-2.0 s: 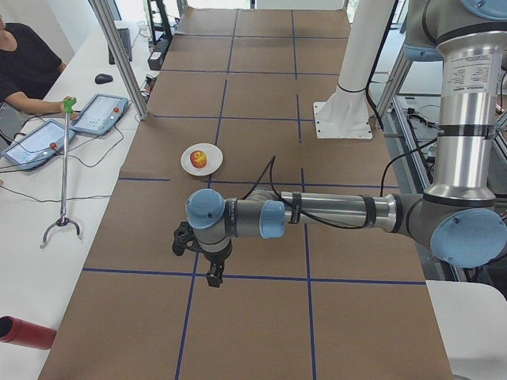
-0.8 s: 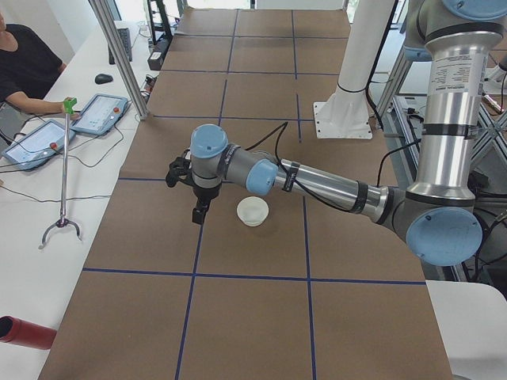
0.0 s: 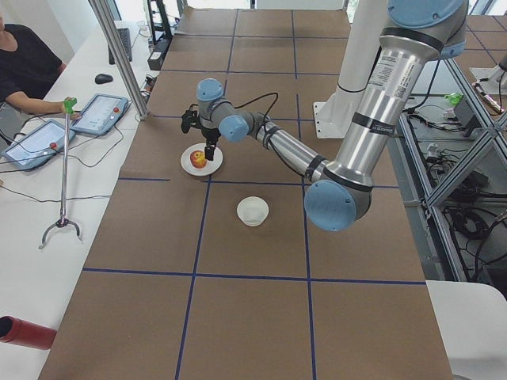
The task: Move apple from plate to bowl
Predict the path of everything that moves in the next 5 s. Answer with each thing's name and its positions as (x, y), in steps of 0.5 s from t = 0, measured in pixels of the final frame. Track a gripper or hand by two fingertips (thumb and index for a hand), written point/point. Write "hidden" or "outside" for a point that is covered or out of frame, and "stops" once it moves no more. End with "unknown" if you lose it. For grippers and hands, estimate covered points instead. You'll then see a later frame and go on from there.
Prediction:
red-yellow apple: (198, 159) (198, 159) (198, 159) (198, 159) (198, 159) (198, 159) (196, 155) (193, 149) (208, 165) (222, 182) (236, 195)
robot's left gripper: (211, 161)/(215, 143) (202, 157)/(206, 141) (196, 162)/(200, 147) (195, 164)/(199, 150) (198, 166)/(202, 151) (198, 168)/(202, 153) (195, 164)/(198, 152) (191, 153)/(195, 141) (215, 170)/(220, 156) (229, 195)/(232, 181) (237, 205)/(239, 189)

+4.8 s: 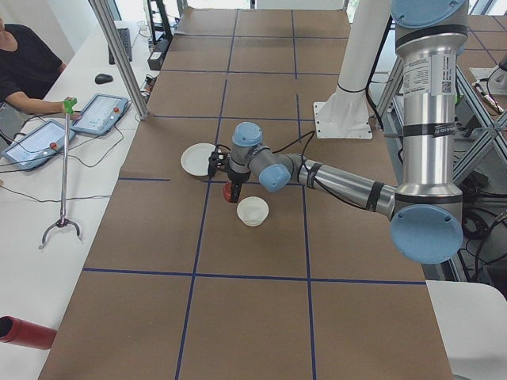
red-yellow apple: (231, 192) (245, 199) (250, 204) (253, 206) stops
human hand: (71, 104)/(78, 113) (63, 86)/(69, 96) (88, 79)/(95, 84) (104, 75)/(112, 77) stops
robot's left gripper: (232, 201)/(235, 186) (246, 209)/(247, 193) (253, 211)/(254, 196) (254, 215)/(255, 200) (254, 217)/(255, 197) (253, 206)/(256, 186) (238, 202)/(245, 180) (222, 219)/(234, 198) (206, 260)/(218, 235) (218, 296)/(224, 266) (226, 300)/(231, 270)

